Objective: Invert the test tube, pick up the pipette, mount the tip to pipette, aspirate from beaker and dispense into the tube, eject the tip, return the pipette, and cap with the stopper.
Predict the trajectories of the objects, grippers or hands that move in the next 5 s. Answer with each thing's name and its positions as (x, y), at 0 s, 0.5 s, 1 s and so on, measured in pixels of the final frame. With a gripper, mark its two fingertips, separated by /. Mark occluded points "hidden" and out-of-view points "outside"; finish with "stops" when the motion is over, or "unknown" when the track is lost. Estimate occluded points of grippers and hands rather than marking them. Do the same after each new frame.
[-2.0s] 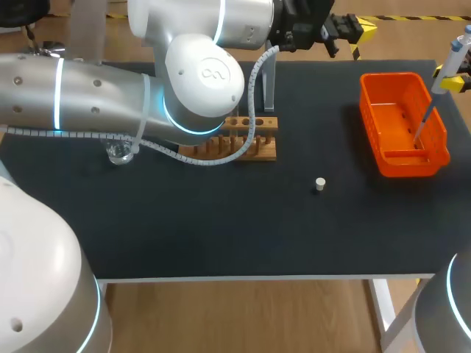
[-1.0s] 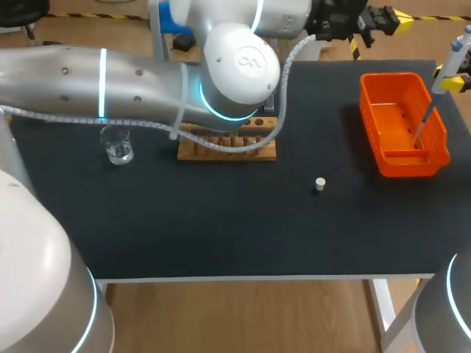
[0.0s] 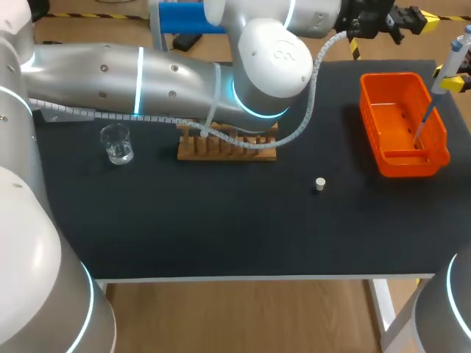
robot's left gripper: (439, 20)/(439, 20) (446, 22)/(446, 22) (455, 25)/(455, 25) (458, 29)/(458, 29) (463, 32)/(463, 32) (467, 35)/(467, 35) (468, 38)/(468, 38) (467, 41)/(467, 41) (463, 39)/(463, 39) stops

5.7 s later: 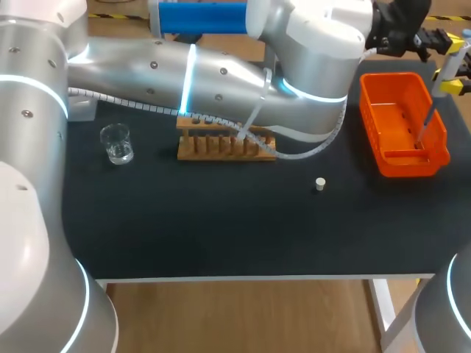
clear pipette tip: (421, 135) (433, 136) (429, 133) (428, 133) (429, 134) (430, 135) (432, 134) (432, 133) (424, 134) stops
robot's left gripper: (463, 44)/(463, 44) (462, 48)/(462, 48) (457, 35)/(457, 35) (454, 36)/(454, 36) (455, 40)/(455, 40) (455, 41)/(455, 41) (449, 41)/(449, 41) (453, 41)/(453, 41) (461, 39)/(461, 39) (459, 32)/(459, 32) (456, 28)/(456, 28)

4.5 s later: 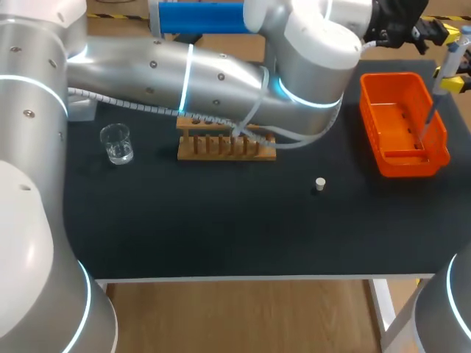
clear pipette tip: (423, 133) (424, 133) (424, 133) (424, 133) (424, 134) (422, 135) (419, 139) (415, 148) (411, 156) (409, 161) (409, 161)
robot's left gripper: (459, 32)/(459, 32) (456, 28)/(456, 28) (456, 34)/(456, 34) (457, 37)/(457, 37) (458, 39)/(458, 39) (459, 40)/(459, 40) (461, 41)/(461, 41) (460, 42)/(460, 42) (459, 46)/(459, 46) (458, 36)/(458, 36) (454, 11)/(460, 20)

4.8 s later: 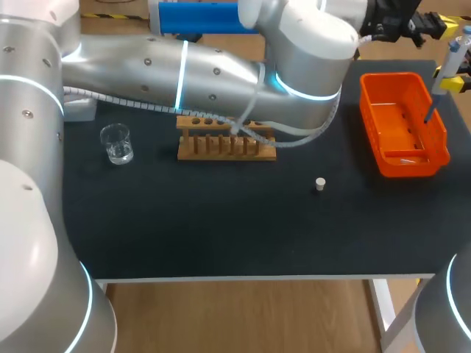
grey and blue pipette: (447, 71) (447, 71) (447, 71) (447, 71) (447, 71) (447, 71) (447, 71) (447, 71) (447, 71) (440, 71) (427, 72)
robot's left gripper: (457, 24)/(458, 26) outside/(448, 17) outside/(420, 22) (363, 28)/(379, 57) (325, 57)/(339, 85) (293, 66)/(308, 94) (278, 61)/(293, 88) (273, 57)/(288, 85) stops

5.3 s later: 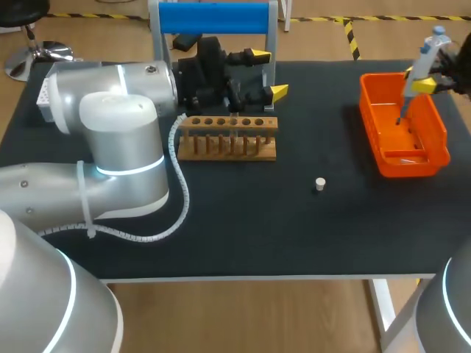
grey and blue pipette: (419, 72) (375, 81) (331, 90) (310, 85) (290, 81) (278, 80) (274, 79) stops
robot's left gripper: (272, 58)/(287, 86) (272, 58)/(287, 86) (272, 58)/(287, 86) (272, 58)/(287, 86) (272, 58)/(287, 86) (272, 58)/(287, 86) (272, 58)/(287, 86) (276, 65)/(283, 78) stops
robot's right gripper: (407, 85)/(401, 77) (353, 96)/(349, 88) (319, 103)/(315, 95) (299, 97)/(295, 88) (278, 96)/(274, 88) (267, 95)/(263, 87) (262, 93)/(259, 85) (260, 93)/(257, 84) (262, 95)/(257, 83) (305, 101)/(295, 72) (317, 64)/(314, 40)

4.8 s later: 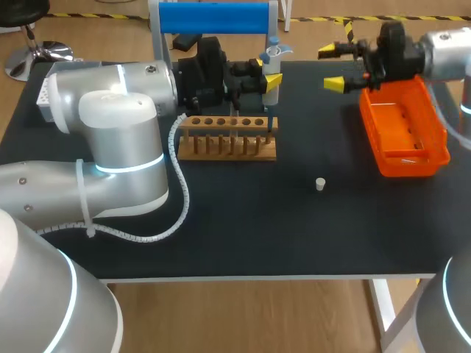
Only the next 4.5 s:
grey and blue pipette: (272, 80) (272, 80) (272, 80) (272, 80) (272, 80) (272, 80) (265, 81) (241, 79) (209, 71) (183, 58)
robot's left gripper: (277, 67)/(281, 75) (277, 67)/(281, 75) (277, 67)/(281, 75) (277, 67)/(281, 75) (277, 67)/(281, 75) (277, 67)/(281, 75) (274, 68)/(278, 76) (241, 68)/(246, 75) (208, 59)/(214, 65) (184, 45)/(190, 51)
robot's right gripper: (321, 80)/(315, 54) (301, 42)/(300, 18) (282, 28)/(283, 5) stops

